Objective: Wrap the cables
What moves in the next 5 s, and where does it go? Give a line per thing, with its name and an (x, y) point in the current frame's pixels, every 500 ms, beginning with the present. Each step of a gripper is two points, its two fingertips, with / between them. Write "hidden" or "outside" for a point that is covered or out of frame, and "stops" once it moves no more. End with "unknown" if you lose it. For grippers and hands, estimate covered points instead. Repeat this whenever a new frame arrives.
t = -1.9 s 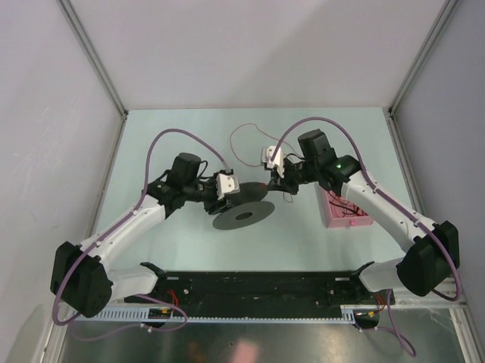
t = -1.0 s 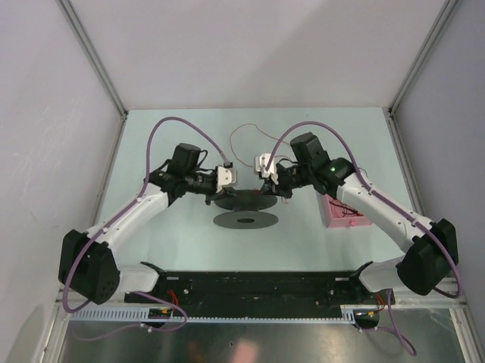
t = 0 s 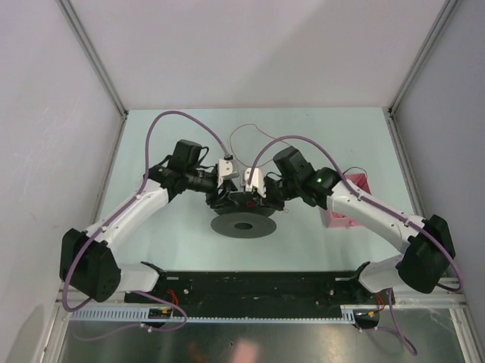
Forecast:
robot's left gripper: (238, 191)/(239, 205) (235, 199)/(236, 208) (239, 195)/(239, 205) (245, 199)/(245, 206) (246, 200)/(246, 200) (247, 199)/(247, 199) (247, 200)/(247, 200) (246, 197)/(246, 203) (249, 197)/(249, 208) (251, 201)/(251, 201) (246, 196)/(246, 196)
robot's right gripper: (256, 206)/(256, 206) (252, 207)/(252, 207) (245, 201)/(245, 201) (246, 203)/(246, 203) (248, 202)/(249, 201) (261, 202)/(266, 188) (253, 205)/(255, 194) (253, 202)/(253, 202) (253, 202)/(253, 202) (252, 201)/(252, 201) (262, 201)/(264, 191)

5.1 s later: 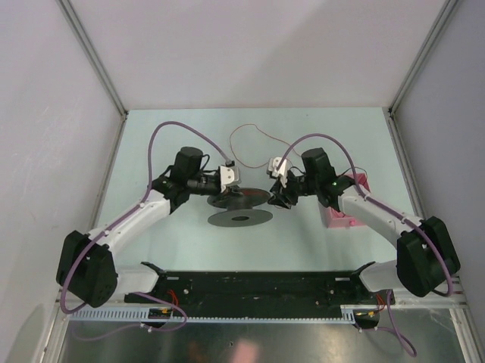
dark grey spool: (239, 207) (235, 204) (230, 201) (226, 182) (222, 146) (220, 123) (217, 118) (214, 116) (213, 117) (211, 117) (208, 113)
thin red wire: (262, 160) (262, 160) (261, 160) (259, 156) (253, 149) (248, 144) (246, 143) (245, 142) (244, 143) (243, 144) (241, 146)
robot's left gripper: (244, 194)/(244, 194) (237, 189)/(237, 189) (229, 183)/(229, 183) (227, 173)/(227, 173) (213, 123)/(213, 123) (204, 98)/(204, 98) (199, 95)/(199, 95) (194, 94)/(194, 94) (193, 95)/(193, 95) (195, 99)/(195, 99) (183, 91)/(183, 91)
robot's right gripper: (268, 202)/(270, 192) (270, 211)/(272, 202) (269, 202)/(269, 202) (268, 201)/(270, 191) (270, 181)/(281, 159) (257, 179)/(266, 156) (246, 168)/(254, 151) (242, 154)/(247, 147) (254, 146)/(261, 139) (240, 157)/(247, 147) (246, 156)/(246, 156)

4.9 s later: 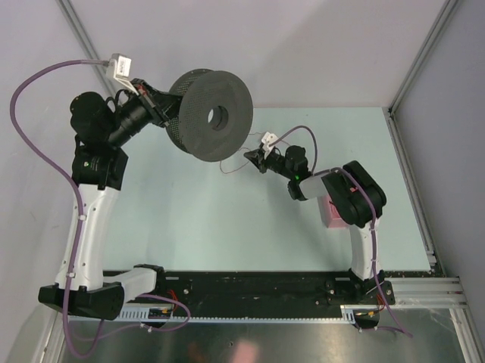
dark grey spool: (209, 115) (206, 111) (223, 161) (229, 173) (221, 138) (218, 126) (221, 145) (224, 165) (227, 178) (228, 151) (215, 112)
thin red wire: (242, 144) (237, 153) (242, 162) (254, 149) (248, 146) (244, 149) (241, 158) (239, 168) (249, 155) (257, 148) (245, 142)
robot's left gripper: (189, 95)/(189, 95) (188, 101)/(188, 101) (213, 145)/(213, 145) (221, 155)/(221, 155) (206, 110)/(206, 110) (184, 96)/(184, 96) (196, 117)/(196, 117) (212, 150)/(212, 150) (221, 160)/(221, 160) (218, 134)/(218, 134) (191, 97)/(191, 97)
robot's right gripper: (245, 153)/(245, 153) (236, 168)/(236, 168) (244, 145)/(244, 145) (261, 126)/(261, 126) (254, 149)/(258, 141) (252, 162)/(252, 162) (230, 181)/(230, 181) (237, 152)/(237, 152) (255, 119)/(255, 117) (257, 137)/(258, 137) (249, 167)/(249, 167)

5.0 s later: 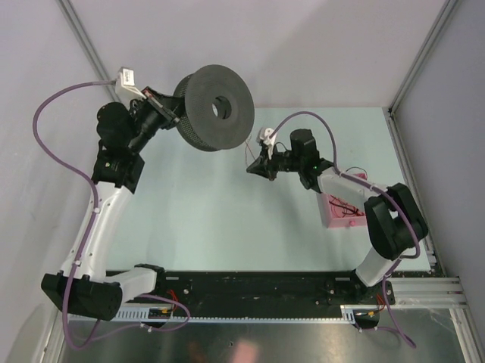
dark grey spool: (214, 108) (222, 127) (227, 152) (231, 168) (233, 155) (231, 143) (222, 118) (211, 102) (205, 95) (205, 94) (203, 92)
thin red wire: (244, 141) (235, 161) (242, 171) (261, 153) (272, 146) (275, 150) (243, 127) (239, 124) (211, 117) (214, 118) (225, 123)
robot's left gripper: (190, 97)/(190, 97) (202, 109)/(202, 109) (216, 134)/(216, 134) (225, 155)/(225, 155) (221, 135)/(221, 135) (217, 123)/(217, 123) (203, 100)/(203, 100) (188, 90)/(188, 90) (179, 87)/(179, 87) stops
robot's right gripper: (247, 169)/(247, 169) (234, 183)/(234, 183) (243, 166)/(243, 166) (253, 120)/(253, 119) (260, 127)/(260, 127) (259, 139)/(260, 137) (270, 154)/(282, 137) (272, 154)/(286, 138) (257, 156)/(271, 140) (247, 157)/(264, 147) (243, 167)/(256, 150)

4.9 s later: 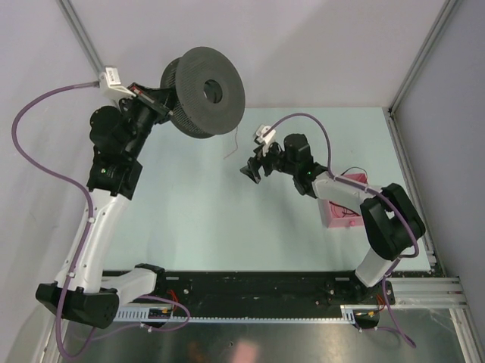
thin red wire: (225, 123) (224, 122) (227, 120) (226, 115) (226, 114) (226, 115) (226, 115) (225, 115) (224, 115) (223, 116) (207, 118)
robot's right gripper: (242, 169)/(254, 151) (239, 163)/(252, 156) (233, 145)/(250, 146) (233, 140)/(244, 142) (230, 140)/(238, 141) (224, 146)/(228, 146) (222, 153)/(222, 153) (225, 151)/(225, 151) (223, 154)/(231, 154) (217, 149)/(229, 149) (220, 144)/(223, 145)

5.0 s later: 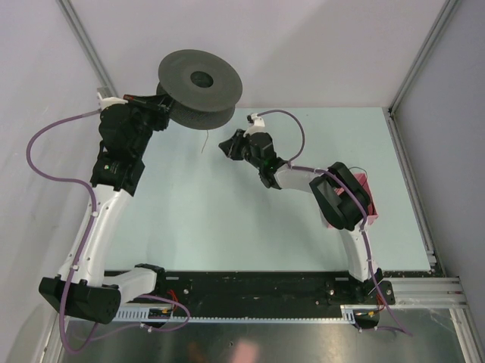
dark grey spool: (199, 89) (199, 89) (200, 90) (201, 91) (202, 92) (202, 103) (211, 120) (223, 145) (215, 154) (197, 137) (184, 126)
thin red wire: (205, 119) (219, 117) (214, 119) (210, 119) (211, 120) (211, 132) (228, 138) (254, 135) (255, 135) (236, 144) (222, 153)
robot's left gripper: (174, 92)/(174, 92) (174, 92)/(174, 92) (175, 93)/(175, 93) (176, 93)/(176, 93) (177, 94)/(177, 94) (178, 97)/(178, 97) (192, 109)/(192, 109) (206, 132)/(206, 132) (199, 143)/(199, 143) (173, 126)/(173, 126) (165, 125)/(165, 125)
robot's right gripper: (220, 145)/(223, 145) (216, 146)/(224, 147) (217, 150)/(218, 150) (216, 150)/(216, 150) (217, 150)/(217, 150) (216, 159)/(216, 159) (248, 159)/(248, 159) (287, 142)/(287, 142) (309, 129)/(309, 129) (292, 159)/(292, 159) (264, 176)/(264, 176)

